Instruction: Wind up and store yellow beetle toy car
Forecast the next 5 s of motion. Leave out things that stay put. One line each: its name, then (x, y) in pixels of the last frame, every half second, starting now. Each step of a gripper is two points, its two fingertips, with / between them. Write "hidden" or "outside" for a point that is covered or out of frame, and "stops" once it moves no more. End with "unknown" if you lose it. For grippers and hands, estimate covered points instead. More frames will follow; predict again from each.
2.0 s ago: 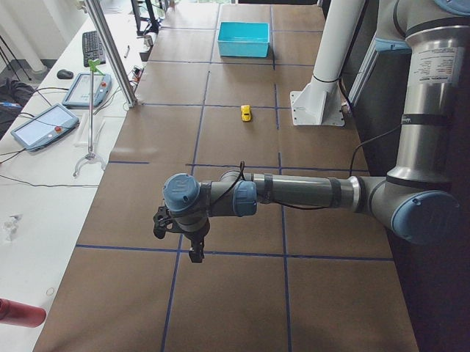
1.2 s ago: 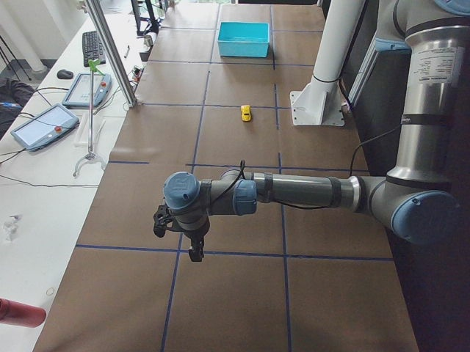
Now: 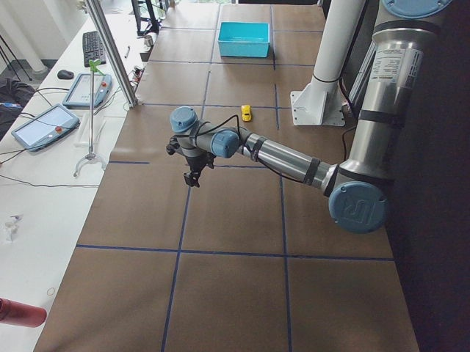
yellow beetle toy car: (246, 113) (246, 113) (246, 113) (246, 113) (246, 113) (246, 113) (246, 113) (245, 111) (241, 107) (237, 102) (234, 101)
robot's left gripper: (198, 186)/(211, 169) (203, 145)/(219, 135) (222, 111)/(238, 105) (231, 82)/(247, 77) (237, 82)/(254, 79) (236, 93)/(252, 93) (235, 105)/(252, 104) (235, 109)/(250, 108) (240, 109)/(249, 109) (236, 101)/(244, 101) (225, 97)/(233, 98)

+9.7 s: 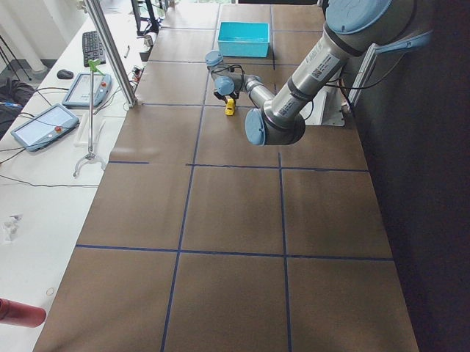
yellow beetle toy car: (230, 107) (229, 111) (228, 114) (228, 116) (230, 110) (236, 89) (240, 80) (243, 70) (246, 61) stops
robot's left gripper: (227, 103)/(235, 103) (227, 107)/(235, 106) (226, 112)/(234, 112) (226, 115)/(234, 115) (223, 116)/(238, 115) (222, 117)/(237, 116) (214, 118)/(230, 117) (202, 128)/(219, 124) (192, 141)/(209, 136) (177, 160)/(196, 152) (168, 192)/(184, 177)

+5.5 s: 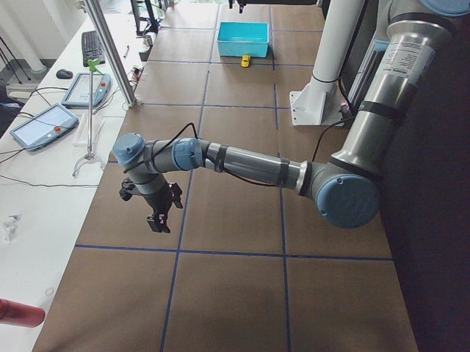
yellow beetle toy car: (246, 61) (246, 61) (246, 61) (246, 61) (246, 61) (246, 61) (245, 57) (244, 44) (242, 31) (242, 33) (242, 36)
robot's left gripper: (169, 231)/(181, 209) (182, 253)/(189, 228) (184, 263)/(192, 237) (186, 267)/(192, 239) (188, 268)/(192, 240) (187, 267)/(192, 239) (186, 265)/(192, 237) (193, 267)/(198, 239) stops
robot's right gripper: (240, 13)/(231, 8) (246, 28)/(235, 24) (248, 43)/(235, 39) (249, 52)/(236, 49) (251, 57)/(238, 55) (252, 60)/(238, 58) (248, 61)/(242, 60) (248, 50)/(242, 49) (245, 32)/(238, 32) (247, 29)/(240, 30) (245, 35)/(238, 36)

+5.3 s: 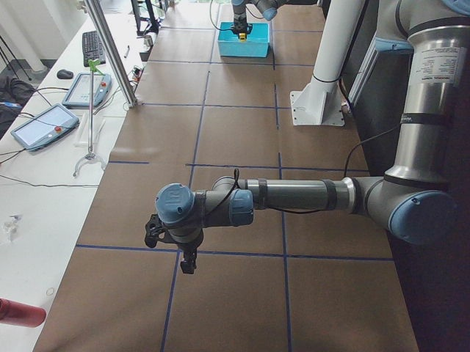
robot's right gripper: (245, 37)/(238, 37) (244, 40)/(238, 40) (244, 42)/(238, 42) (245, 42)/(236, 42) (248, 37)/(234, 37) (247, 20)/(234, 18) (244, 2)/outside outside outside outside outside

